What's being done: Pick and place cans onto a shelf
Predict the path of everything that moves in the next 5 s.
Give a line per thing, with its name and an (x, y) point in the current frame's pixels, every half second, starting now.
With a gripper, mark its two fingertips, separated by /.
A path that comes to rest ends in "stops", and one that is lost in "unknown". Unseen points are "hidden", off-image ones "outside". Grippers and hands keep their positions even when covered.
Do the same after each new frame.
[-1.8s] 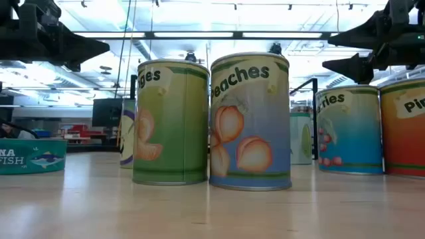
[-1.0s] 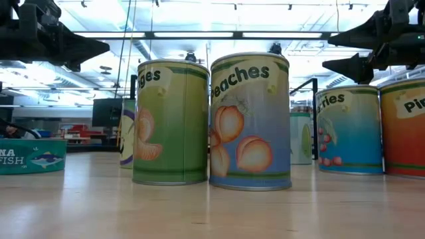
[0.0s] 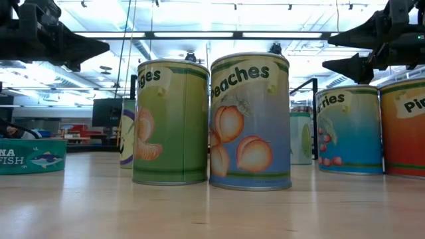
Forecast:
robot's left gripper: (110, 48)/(109, 47) (109, 39)/(108, 37) (94, 12)/(92, 9) (118, 13)/(116, 10) (154, 40)/(141, 22) (178, 42)/(162, 14) (215, 56)/(217, 34) (235, 79)/(243, 62) (231, 89)/(239, 77) (244, 69)/(252, 48) (166, 51)/(128, 5)
robot's right gripper: (325, 43)/(321, 65) (326, 36)/(321, 60) (331, 18)/(322, 48) (327, 19)/(325, 45) (321, 22)/(312, 46) (304, 27)/(297, 43) (290, 30)/(287, 41) (299, 32)/(298, 39) (301, 33)/(300, 39) (300, 37)/(297, 45) (294, 49)/(290, 55)

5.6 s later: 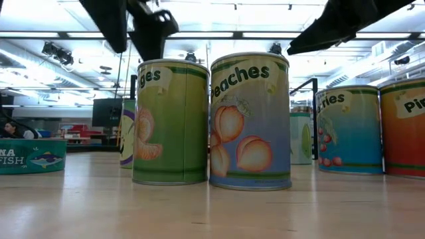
green oranges can: (171, 122) (172, 121) (173, 120) (175, 119) (176, 119) (178, 80) (191, 67) (212, 88) (232, 110) hidden hidden
purple peaches can: (250, 121) (252, 121) (256, 121) (259, 121) (262, 121) stops
robot's left gripper: (152, 80)/(115, 57) (168, 88)/(124, 74) (171, 88)/(140, 59) (173, 99)/(150, 78) (184, 108)/(172, 92) (170, 72)/(169, 52) (207, 44)/(222, 30) (229, 74)/(243, 64) (227, 109)/(237, 105) (233, 111)/(241, 107) (247, 91)/(253, 93)
robot's right gripper: (290, 47)/(287, 53) (291, 46)/(287, 53) (290, 42)/(286, 51) (290, 43)/(286, 52) (290, 43)/(287, 53) (292, 47)/(288, 54) (300, 24)/(296, 33) (302, 5)/(295, 18) (301, 10)/(296, 21) (302, 12)/(296, 22) (303, 15)/(297, 25)

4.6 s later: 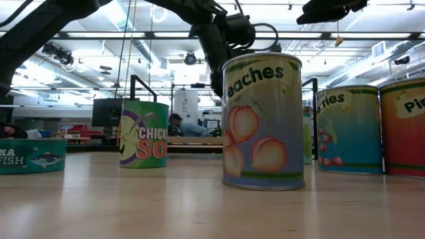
robot's left gripper: (235, 108)/(242, 105) (247, 83)/(252, 85) (219, 90)/(216, 97) (227, 103)/(227, 116) (239, 87)/(243, 96) (250, 84)/(253, 98) (252, 87)/(259, 102) (253, 78)/(257, 81) (213, 59)/(206, 41) (184, 69)/(168, 55) (175, 45)/(159, 29)
robot's right gripper: (302, 12)/(296, 23) (303, 15)/(297, 25) (303, 14)/(297, 25) (303, 14)/(297, 25) (303, 17)/(298, 27) (295, 46)/(296, 47) (295, 44)/(297, 45) (297, 43)/(295, 46) (284, 45)/(274, 50) (296, 44)/(276, 53) (342, 51)/(314, 64)

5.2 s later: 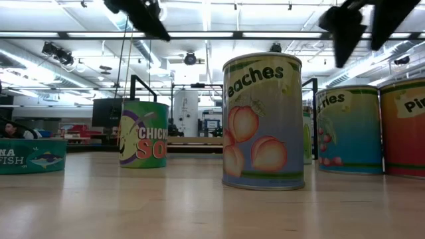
red pineapple can: (413, 127) (413, 127) (414, 127) (413, 127) (410, 126) (406, 110) (346, 58) hidden hidden hidden hidden
blue cherries can: (349, 130) (349, 130) (349, 130) (349, 130) (343, 130) (339, 130) stops
robot's left gripper: (172, 37)/(155, 19) (165, 34)/(150, 13) (164, 35)/(150, 13) (163, 36)/(149, 13) (161, 39)/(148, 16) (161, 39)/(149, 16) (160, 41)/(150, 15) (162, 39)/(155, 10) (160, 41)/(154, 12) (157, 44)/(152, 14) (157, 44)/(153, 14)
robot's right gripper: (380, 51)/(344, 68) outside/(384, 71) outside/(415, 88) outside/(404, 107) outside/(392, 122) outside/(392, 123) (393, 18)/(341, 46) (278, 57)/(264, 59) (269, 93)/(260, 92) (281, 113)/(269, 111) (281, 116)/(270, 111)

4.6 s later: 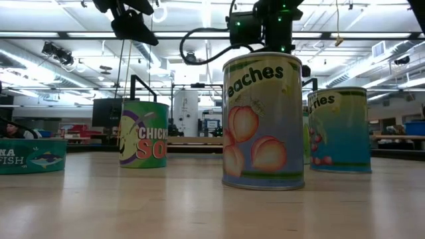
robot's left gripper: (157, 44)/(153, 14) (157, 44)/(153, 14) (160, 42)/(158, 14) (164, 42)/(164, 19) (168, 53)/(168, 33) (165, 52)/(165, 27) (165, 44)/(162, 15) (146, 59)/(140, 21) (167, 37)/(166, 7) (149, 15)/outside outside
robot's right gripper: (281, 115)/(269, 112) (282, 116)/(270, 111) (279, 116)/(269, 111) (281, 116)/(270, 110) (279, 109)/(269, 104) (276, 91)/(267, 86) (254, 73)/(248, 74) (246, 37)/(236, 46) (255, 38)/(247, 49) (290, 28)/(286, 46) (300, 28)/(289, 47)

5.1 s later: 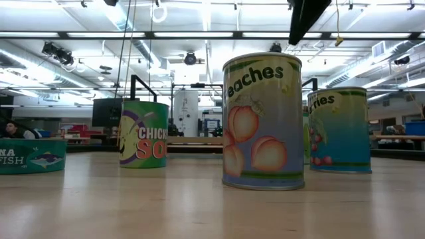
blue cherries can: (339, 130) (339, 130) (339, 130) (339, 130) (339, 130) (339, 130) (339, 130) (335, 127) (322, 100) (296, 56) (264, 24)
robot's left gripper: outside (150, 2)/outside (154, 6)/outside (152, 4)/outside (155, 14)/outside (154, 15)/outside (155, 15)/outside (154, 15)/outside stops
robot's right gripper: (305, 26)/(293, 45) (358, 8)/(323, 36) (386, 32)/(343, 49) outside/(396, 58) (416, 51)/(370, 62) (391, 99)/(361, 101) (344, 111)/(327, 114) (344, 131)/(326, 130) (327, 100)/(313, 106) (294, 52)/(288, 67) (264, 24)/(257, 38)

